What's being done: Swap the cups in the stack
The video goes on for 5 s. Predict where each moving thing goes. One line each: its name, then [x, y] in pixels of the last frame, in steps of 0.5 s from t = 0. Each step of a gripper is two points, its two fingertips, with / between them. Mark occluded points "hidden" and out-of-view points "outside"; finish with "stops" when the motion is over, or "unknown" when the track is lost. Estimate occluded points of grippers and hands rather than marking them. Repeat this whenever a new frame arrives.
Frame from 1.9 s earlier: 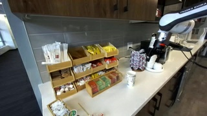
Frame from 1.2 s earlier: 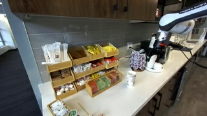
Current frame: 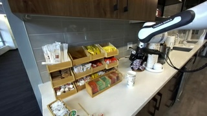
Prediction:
patterned white paper cup: [131, 78] [131, 78] [131, 78] [131, 78] [131, 78] [131, 78] [131, 76] [131, 70] [130, 64] [128, 68] [126, 73]
gripper: [141, 66]/[132, 65] [142, 70]/[133, 70] [140, 71]/[131, 71] [139, 71]/[131, 71] [139, 72]/[132, 73] [136, 73]/[134, 73] [136, 71]/[135, 71] [136, 65]/[136, 65] [136, 59]/[136, 59] [132, 64]/[132, 64] [131, 65]/[131, 65]

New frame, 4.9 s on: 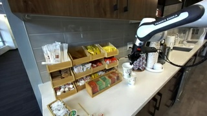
patterned white paper cup: [127, 71] [124, 78] [124, 84] [125, 86] stops
patterned white paper cup: [132, 79] [132, 79] [132, 79] [132, 79] [132, 79] [132, 79] [132, 79] [131, 79] [131, 79] [132, 77] [132, 72]
gripper: [132, 65]/[131, 65] [127, 72]/[127, 72] [127, 78]/[127, 78] [128, 79]/[127, 80] [132, 71]/[127, 73] [139, 71]/[132, 73] [141, 74]/[133, 75] [141, 76]/[132, 75] [139, 77]/[134, 76] [136, 75]/[136, 75] [138, 69]/[138, 69]

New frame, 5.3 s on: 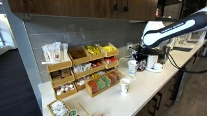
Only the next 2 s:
patterned white paper cup: [132, 67] [128, 69] [126, 73] [125, 78] [125, 83]
gripper: [138, 64]/[137, 64] [131, 64]/[131, 64] [130, 68]/[130, 68] [129, 71]/[129, 71] [130, 70]/[127, 71]

